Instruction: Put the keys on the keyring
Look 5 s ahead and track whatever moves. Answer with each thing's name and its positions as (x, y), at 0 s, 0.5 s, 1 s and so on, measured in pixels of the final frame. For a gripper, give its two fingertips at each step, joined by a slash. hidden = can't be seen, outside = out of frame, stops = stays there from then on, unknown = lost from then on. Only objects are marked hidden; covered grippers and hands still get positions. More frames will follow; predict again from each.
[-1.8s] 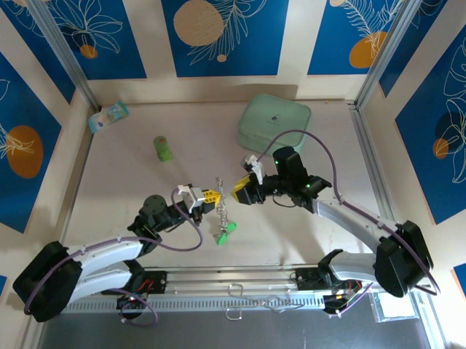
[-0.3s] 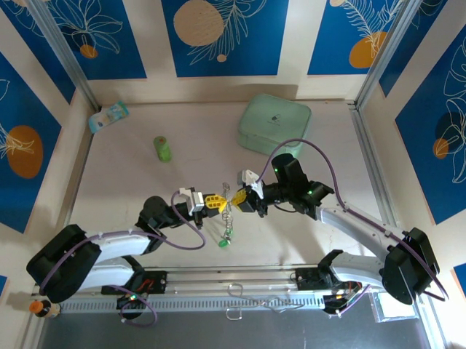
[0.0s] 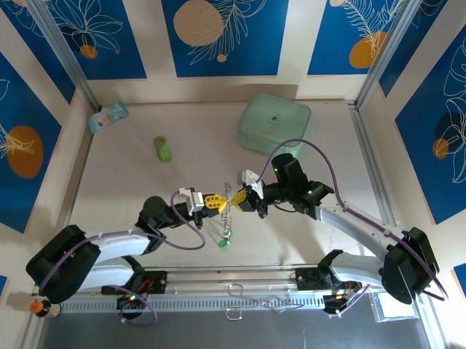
key with pale green tag: (232, 199) (234, 201) (231, 200) (231, 201) (232, 202) (233, 203) (235, 204) stops

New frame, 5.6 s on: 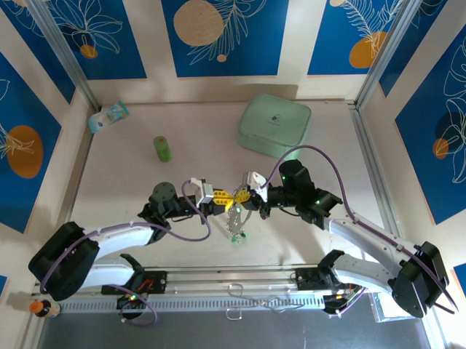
large metal keyring holder: (237, 211) (232, 219) (234, 212) (235, 209) (232, 211) (231, 212) (232, 209) (233, 207) (233, 208) (232, 214) (233, 213)
robot's right gripper: (236, 199)/(236, 199) (237, 204)/(237, 203) (242, 209)/(243, 201) (243, 210)/(245, 201) (238, 204)/(240, 197) (239, 202)/(239, 201) (240, 203)/(241, 197) (236, 201)/(237, 197) (237, 201)/(237, 200) (238, 203)/(238, 202) (236, 206)/(236, 201)

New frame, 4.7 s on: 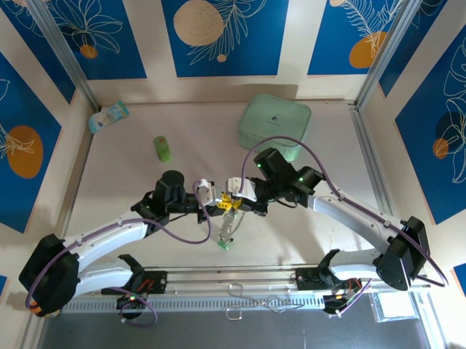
large metal keyring holder: (231, 216) (235, 211) (235, 210) (234, 209) (234, 208) (233, 209) (233, 211) (234, 210) (235, 208) stops
robot's right gripper: (236, 205)/(236, 204) (241, 207)/(242, 199) (239, 205)/(239, 204) (237, 207)/(238, 203) (238, 204)/(238, 199) (239, 202)/(239, 201) (236, 204)/(236, 203) (240, 206)/(241, 198) (240, 203)/(240, 202) (239, 205)/(240, 199) (239, 201)/(240, 195)

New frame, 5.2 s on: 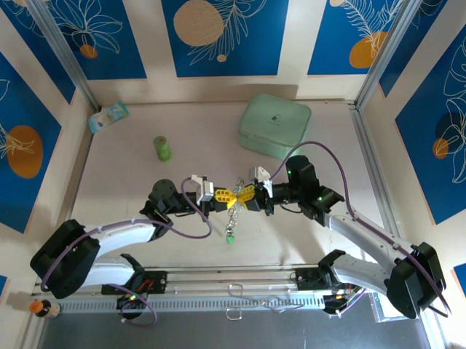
large metal keyring holder: (235, 204) (233, 210) (229, 216) (230, 214) (232, 212) (232, 210) (232, 208) (233, 207) (233, 209) (234, 212) (231, 216)
robot's left gripper: (236, 198)/(236, 198) (235, 199)/(236, 202) (233, 206)/(233, 206) (232, 205)/(232, 205) (234, 201)/(234, 201) (234, 200)/(234, 201) (234, 197)/(235, 198) (235, 196)/(235, 197) (231, 198)/(232, 204) stops

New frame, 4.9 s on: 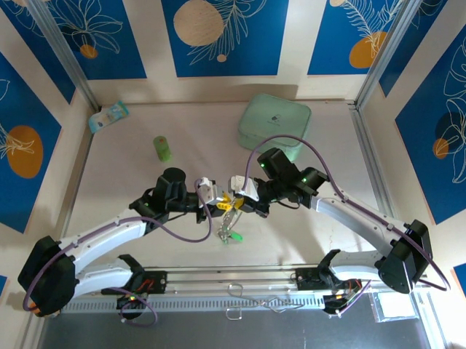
large metal keyring holder: (231, 216) (231, 215) (230, 213) (226, 211) (235, 211) (234, 212) (233, 212) (234, 212) (233, 210) (231, 208) (232, 206)
robot's left gripper: (230, 201)/(231, 207) (232, 204)/(232, 205) (233, 204)/(233, 204) (234, 203)/(234, 203) (234, 202)/(234, 203) (234, 199)/(234, 201) (233, 204)/(233, 205) (233, 205)/(233, 206) (234, 203)/(234, 203) (234, 201)/(234, 201) (233, 196)/(233, 197)

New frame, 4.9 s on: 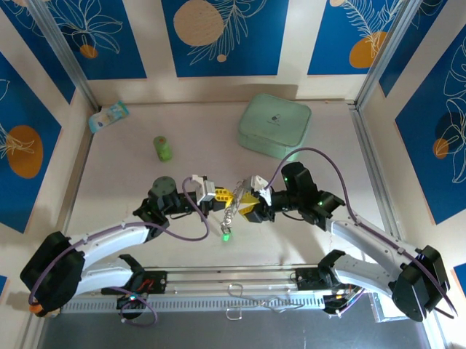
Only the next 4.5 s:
large metal keyring holder: (232, 206) (232, 205) (231, 203) (231, 200) (231, 198) (181, 220) (203, 220) (219, 221) stops
key with pale green tag: (236, 199) (233, 199) (231, 196) (228, 192) (225, 189) (174, 210) (227, 216) (248, 218) stops
robot's left gripper: (233, 197)/(233, 197) (233, 194)/(233, 194) (233, 192)/(233, 192) (233, 192)/(234, 196) (195, 168)/(216, 188) (122, 169)/(154, 166) (127, 174)/(158, 171) (126, 174)/(156, 171) (122, 174)/(150, 171) (131, 174)/(156, 172)
robot's right gripper: (240, 211)/(241, 202) (235, 207)/(237, 201) (233, 205)/(233, 204) (242, 196)/(242, 195) (235, 192)/(235, 191) (194, 202)/(194, 201) (232, 213)/(232, 212) (259, 221)/(259, 212) (287, 170)/(295, 166) (297, 171)/(306, 169)

